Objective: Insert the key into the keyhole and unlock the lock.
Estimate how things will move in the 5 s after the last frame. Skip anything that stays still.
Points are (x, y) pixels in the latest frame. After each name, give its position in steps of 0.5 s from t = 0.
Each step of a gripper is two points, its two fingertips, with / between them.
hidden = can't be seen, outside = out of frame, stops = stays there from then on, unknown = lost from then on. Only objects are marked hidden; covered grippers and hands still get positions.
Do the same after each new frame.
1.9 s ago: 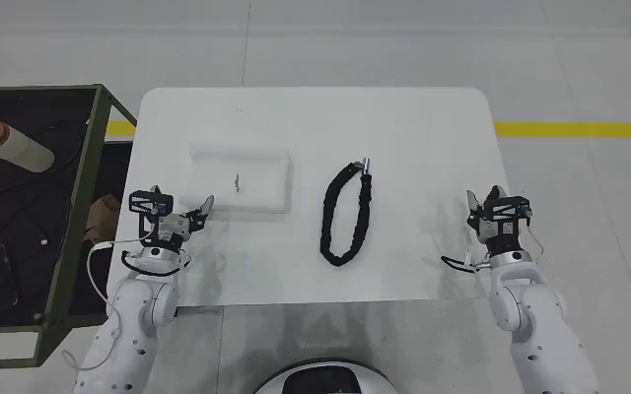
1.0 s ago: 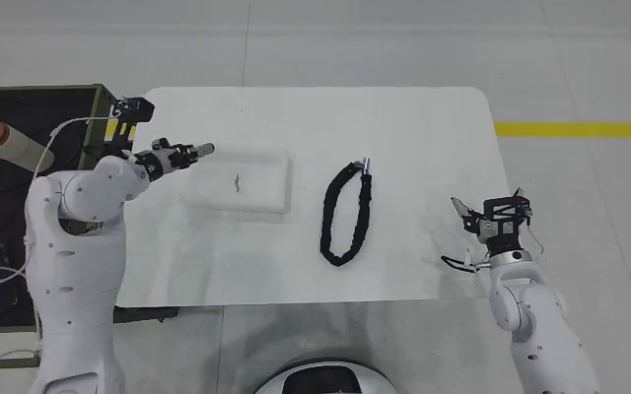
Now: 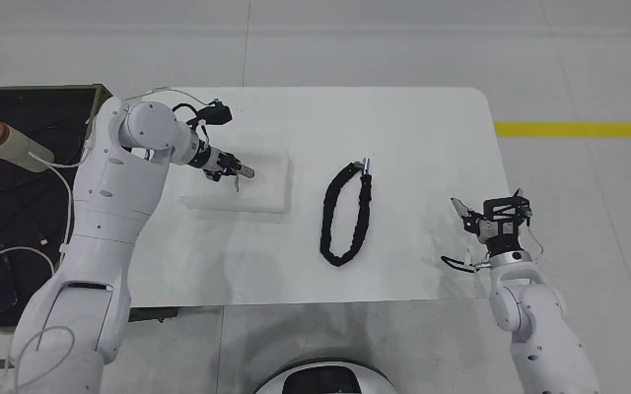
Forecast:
small metal key: (237, 182) (237, 182) (237, 182) (237, 183) (237, 184) (236, 183) (229, 166) (229, 157) (229, 152) stops
robot's left gripper: (218, 172)/(255, 176) (214, 171)/(258, 177) (215, 174)/(262, 183) (230, 181)/(249, 185) (231, 180)/(242, 182) (237, 181)/(237, 181) (229, 162)/(230, 162) (227, 143)/(227, 143) (227, 148)/(227, 148) stops
robot's right gripper: (449, 202)/(514, 192) (449, 202)/(514, 192) (449, 202)/(514, 192) (449, 202)/(514, 192) (449, 202)/(514, 192) (449, 202)/(514, 192) (449, 202)/(514, 192) (449, 202)/(514, 192) (449, 202)/(514, 192) (392, 210)/(445, 185) (345, 207)/(393, 177)

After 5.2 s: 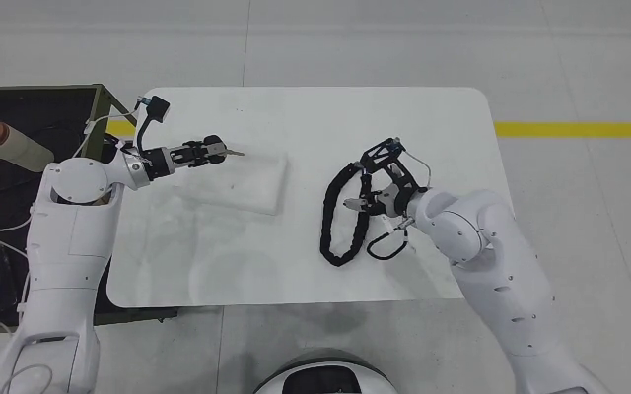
small metal key: (229, 152) (229, 152) (229, 152) (229, 152) (229, 152) (229, 152) (229, 152) (244, 157) (266, 168) (272, 175) (274, 177)
black sleeved chain lock: (346, 212) (346, 212) (346, 213) (345, 211) (344, 199) (336, 182) (337, 165) (327, 180) (312, 201) (310, 207) (302, 210)
robot's left gripper: (227, 148)/(227, 148) (227, 148)/(227, 148) (227, 148)/(227, 148) (227, 148)/(227, 148) (227, 148)/(227, 148) (227, 148)/(227, 148) (227, 148)/(227, 148) (248, 151)/(248, 151) (262, 163)/(262, 163) (268, 171)/(268, 171) (269, 173)/(269, 173)
robot's right gripper: (345, 207)/(393, 177) (340, 204)/(389, 193) (343, 189)/(387, 179) (365, 184)/(366, 184) (368, 165)/(369, 165) (357, 164)/(357, 164) (359, 142)/(359, 142) (337, 174)/(337, 174) (324, 184)/(324, 184) (320, 191)/(320, 191) (312, 195)/(312, 195)

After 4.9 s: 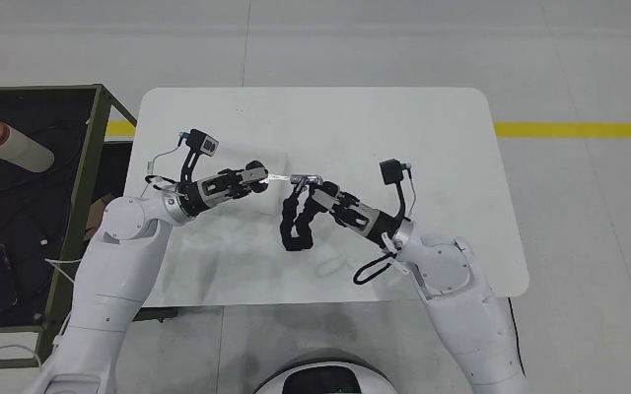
small metal key: (274, 177) (273, 177) (271, 177) (271, 178) (272, 179) (272, 181) (273, 181) (272, 184) (272, 187) (271, 190) (273, 194)
black sleeved chain lock: (303, 210) (300, 210) (298, 210) (293, 211) (290, 210) (285, 214) (289, 212) (291, 214) (293, 217) (295, 219) (298, 220)
robot's left gripper: (269, 173)/(269, 173) (269, 174)/(269, 173) (267, 173)/(267, 172) (267, 174)/(267, 174) (268, 176)/(268, 176) (269, 178)/(269, 178) (271, 180)/(269, 179) (257, 188)/(229, 177) (263, 191)/(261, 190) (267, 189)/(267, 189) (281, 203)/(281, 203)
robot's right gripper: (312, 195)/(313, 195) (309, 195)/(310, 195) (308, 195)/(308, 195) (301, 196)/(302, 196) (299, 195)/(299, 195) (295, 198)/(295, 197) (296, 198)/(296, 198) (310, 200)/(310, 200) (304, 201)/(304, 201) (302, 199)/(302, 199) (309, 201)/(309, 201)

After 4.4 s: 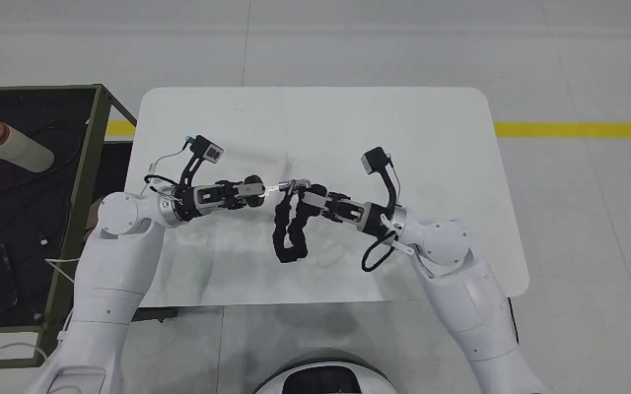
small metal key: (271, 189) (273, 193) (274, 198) (276, 202) (277, 202) (278, 198) (276, 196) (277, 200) (280, 205) (284, 210) (303, 199)
black sleeved chain lock: (295, 219) (298, 220) (301, 221) (304, 223) (306, 223) (310, 219) (309, 217) (308, 219) (309, 220) (310, 222) (320, 213)
robot's left gripper: (267, 190)/(267, 189) (277, 198)/(277, 198) (285, 206)/(285, 207) (286, 206)/(286, 207) (288, 205)/(288, 206) (276, 203)/(278, 208) (252, 172)/(270, 228) (269, 184)/(278, 216) (276, 199)/(276, 199) (287, 208)/(287, 209) (275, 196)/(287, 235)
robot's right gripper: (302, 199)/(302, 199) (307, 202)/(307, 202) (310, 201)/(310, 201) (310, 201)/(310, 201) (309, 203)/(309, 203) (311, 199)/(312, 199) (315, 196)/(315, 196) (315, 196)/(315, 196) (315, 198)/(316, 198) (319, 197)/(319, 197) (338, 182)/(339, 182)

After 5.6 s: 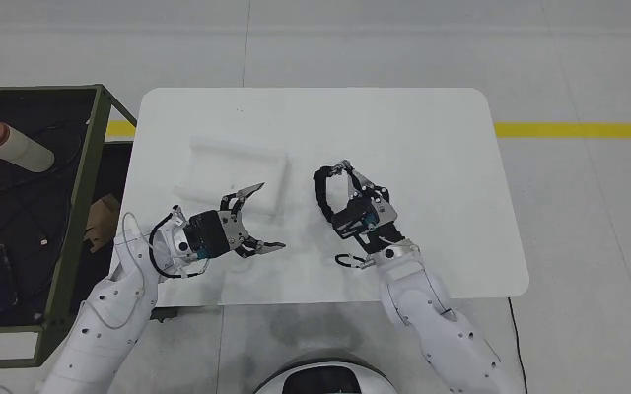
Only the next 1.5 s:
small metal key: (338, 173) (342, 178) (346, 183) (350, 188)
robot's right gripper: (349, 174)/(350, 173) (347, 177)/(348, 177) (349, 184)/(350, 184) (361, 165)/(401, 161)

